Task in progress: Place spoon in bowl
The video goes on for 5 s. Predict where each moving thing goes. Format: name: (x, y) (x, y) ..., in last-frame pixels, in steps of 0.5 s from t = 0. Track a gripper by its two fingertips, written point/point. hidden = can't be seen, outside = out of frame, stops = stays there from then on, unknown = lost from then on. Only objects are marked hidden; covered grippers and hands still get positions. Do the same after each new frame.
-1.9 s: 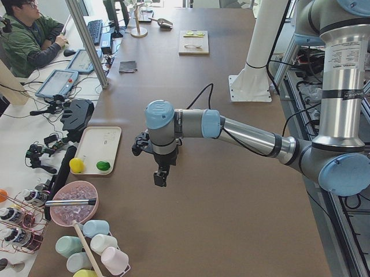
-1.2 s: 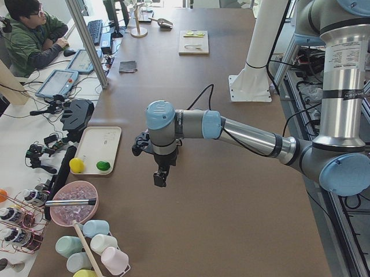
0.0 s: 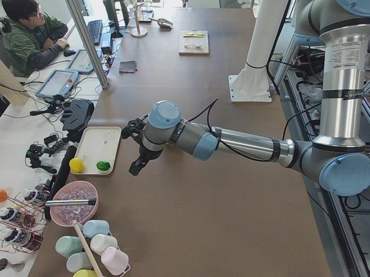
robot's left gripper: (136, 173)/(151, 158) (146, 165)/(156, 149) (156, 155)/(163, 140) (157, 148)/(162, 134) (164, 143)/(167, 134) (166, 136)/(166, 135) (163, 117)/(163, 116) (168, 98)/(169, 97) (176, 94)/(176, 93) (174, 94)/(176, 86) (166, 98)/(169, 86)
robot's right gripper: (184, 7)/(182, 3) (180, 18)/(180, 13) (178, 27)/(179, 21) (178, 28)/(179, 22) (179, 28)/(179, 22) (179, 28)/(179, 22) (179, 28)/(179, 22) (179, 28)/(179, 22) (179, 28)/(179, 22) (179, 28)/(179, 23) (177, 31)/(179, 26)

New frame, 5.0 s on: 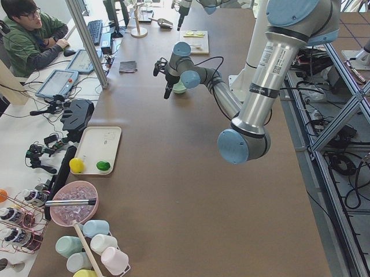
white spoon: (193, 46) (193, 46) (193, 46) (193, 46) (193, 46) (193, 46) (192, 47) (188, 54) (183, 61) (181, 69) (179, 76)
robot's left gripper: (165, 99)/(169, 88) (152, 134)/(161, 121) (150, 145)/(160, 131) (150, 146)/(160, 132) (150, 146)/(160, 132) (150, 145)/(160, 131) (150, 145)/(160, 131) (151, 145)/(160, 131) stops
robot's right gripper: (177, 31)/(179, 26) (182, 37)/(183, 31) (187, 42)/(188, 36) (187, 46)/(189, 41) (187, 47)/(188, 45) (187, 48)/(188, 45) (187, 48)/(187, 47) (179, 53)/(180, 52) (175, 60)/(177, 59) (172, 72)/(173, 72) (173, 75)/(175, 75)

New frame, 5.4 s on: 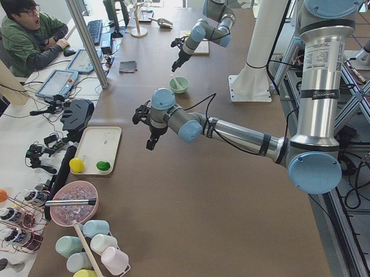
robot's left gripper: (152, 148)/(160, 134) (151, 151)/(159, 136) (142, 167)/(153, 151) (154, 200)/(163, 181) (160, 207)/(167, 186) (165, 200)/(170, 178) (164, 193)/(170, 171) (164, 192)/(170, 171) (166, 193)/(172, 172) (169, 196)/(175, 174) (172, 199)/(179, 178)
robot's right gripper: (171, 71)/(177, 67) (171, 45)/(174, 38) (174, 19)/(173, 12) (184, 8)/(182, 2) (189, 9)/(189, 4) (191, 8)/(191, 4) (193, 6)/(193, 1) stops

